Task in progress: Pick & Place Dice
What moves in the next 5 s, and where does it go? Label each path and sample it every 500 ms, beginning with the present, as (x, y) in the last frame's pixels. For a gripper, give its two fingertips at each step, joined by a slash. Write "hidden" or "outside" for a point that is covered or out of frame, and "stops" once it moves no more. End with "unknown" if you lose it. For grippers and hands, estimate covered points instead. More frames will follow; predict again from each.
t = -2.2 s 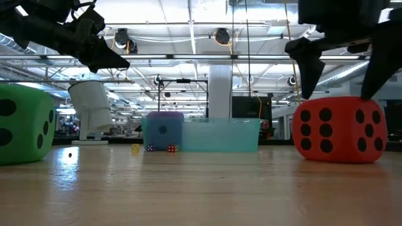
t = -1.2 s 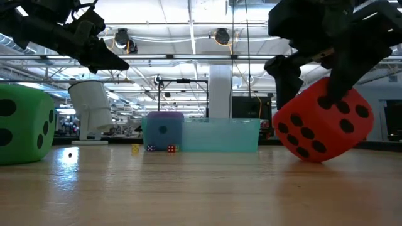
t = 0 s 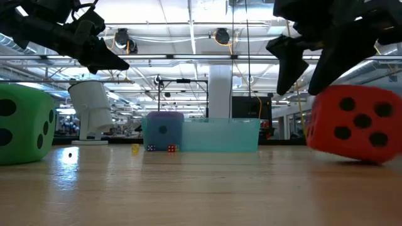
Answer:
large red die: (356, 124) (360, 129) (358, 129) (357, 129) (356, 129) (345, 128) (325, 127) (285, 125) (267, 123) (272, 120) (239, 84)
robot's right gripper: (307, 96)/(280, 96) (318, 71)/(284, 76) (370, 78)/(309, 70) (390, 100)/(321, 94) (359, 61)/(292, 54) (391, 100)/(320, 95) (351, 123)/(291, 113) (311, 138)/(274, 134) (305, 157)/(288, 154) (270, 108)/(260, 110) (226, 35)/(225, 36)

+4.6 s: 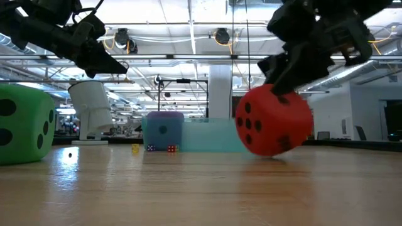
large red die: (274, 120) (231, 76) (194, 80) (175, 108) hidden hidden hidden hidden hidden hidden hidden
robot's left gripper: (127, 71)/(127, 71) (127, 70)/(127, 70) (128, 69)/(128, 68) (126, 73)/(126, 72) (126, 74)/(126, 74) (125, 75)/(125, 74) (125, 93)/(125, 92) (135, 120)/(135, 119) (141, 124)/(142, 124) (146, 122)/(146, 122) (146, 120)/(146, 120)
robot's right gripper: (264, 90)/(257, 92) (221, 36)/(221, 37) (192, 62)/(192, 62) (173, 98)/(174, 97) (166, 115)/(167, 112) (161, 110)/(164, 105) (168, 85)/(173, 82) (184, 106)/(184, 106) (192, 123)/(192, 123) (180, 122)/(180, 122) (190, 126)/(190, 126)

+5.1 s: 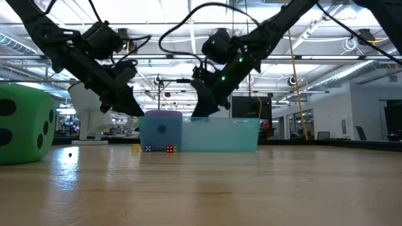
robot's left gripper: (145, 116)/(145, 116) (134, 78)/(134, 78) (127, 58)/(127, 58) (126, 57)/(126, 57) (127, 58)/(126, 57) (127, 59)/(127, 59) (127, 59)/(127, 59) (127, 60)/(127, 59) (127, 58)/(127, 57) (127, 30)/(127, 29) (131, 46)/(131, 45)
robot's right gripper: (191, 119)/(191, 119) (210, 64)/(210, 64) (262, 62)/(262, 62) (269, 70)/(269, 70) (272, 66)/(272, 66) (272, 66)/(272, 66) (272, 66)/(272, 66) (272, 66)/(272, 66) (272, 66)/(272, 66) (273, 49)/(273, 49) (269, 46)/(269, 46)

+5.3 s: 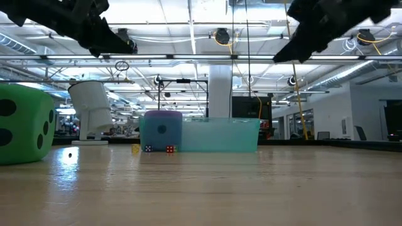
large purple die: hidden hidden hidden hidden hidden (383, 116) (313, 120) (243, 124) (201, 127) stops
robot's left gripper: (133, 51)/(133, 51) (133, 51)/(133, 51) (134, 64)/(134, 63) (149, 47)/(149, 45) (147, 50)/(146, 48) (147, 50)/(146, 48) (148, 42)/(148, 40) (150, 26)/(149, 24) (146, 38)/(145, 37) (136, 37)/(135, 35) (147, 50)/(146, 49)
robot's right gripper: (274, 60)/(274, 60) (314, 28)/(306, 36) outside outside outside outside (246, 129)/(246, 129) (197, 79)/(197, 79) outside (228, 53)/(222, 58) (241, 85)/(237, 90)

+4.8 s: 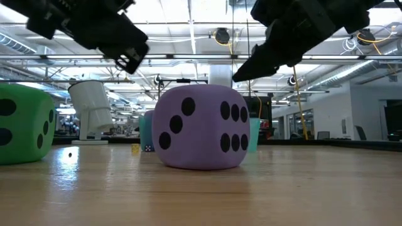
large purple die: (201, 127) (205, 127) (226, 128) (231, 129) stops
robot's left gripper: (142, 36)/(141, 35) (166, 85)/(165, 84) (192, 109)/(192, 109) (177, 73)/(177, 73) (140, 37)/(140, 37) (145, 11)/(145, 11) (127, 20)/(127, 20) (124, 27)/(124, 27) stops
robot's right gripper: (235, 74)/(231, 80) (250, 82)/(246, 88) (264, 95)/(257, 101) (240, 61)/(236, 66) (238, 16)/(228, 38) (246, 14)/(236, 48) (234, 55)/(228, 71) (225, 71)/(221, 85) (226, 95)/(222, 105) (221, 90)/(222, 99) (216, 70)/(224, 89)

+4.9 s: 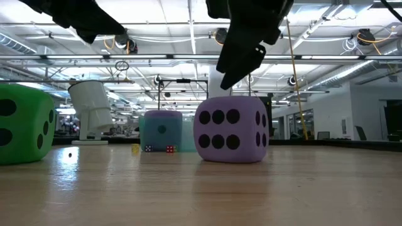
large purple die: (231, 129) (231, 129) (231, 129) (230, 129) (229, 129) (247, 118) (222, 64) (209, 94) (205, 111) (202, 120) (200, 126)
robot's left gripper: (124, 30)/(123, 29) (124, 30)/(123, 29) (124, 30)/(123, 29) (124, 30)/(123, 29) (124, 30)/(123, 29) (124, 31)/(123, 29) (125, 27)/(125, 26) (125, 27)/(125, 26) (127, 32)/(127, 31) (167, 64)/(167, 64) (197, 85)/(198, 84)
robot's right gripper: (216, 72)/(222, 89) (214, 72)/(231, 85) (212, 93)/(234, 103) (245, 138)/(248, 136) (256, 159)/(247, 151) (246, 119)/(236, 124) (217, 34)/(217, 44) (208, 90)/(210, 90) (200, 113)/(200, 111) (201, 121)/(199, 117) (201, 119)/(197, 117)

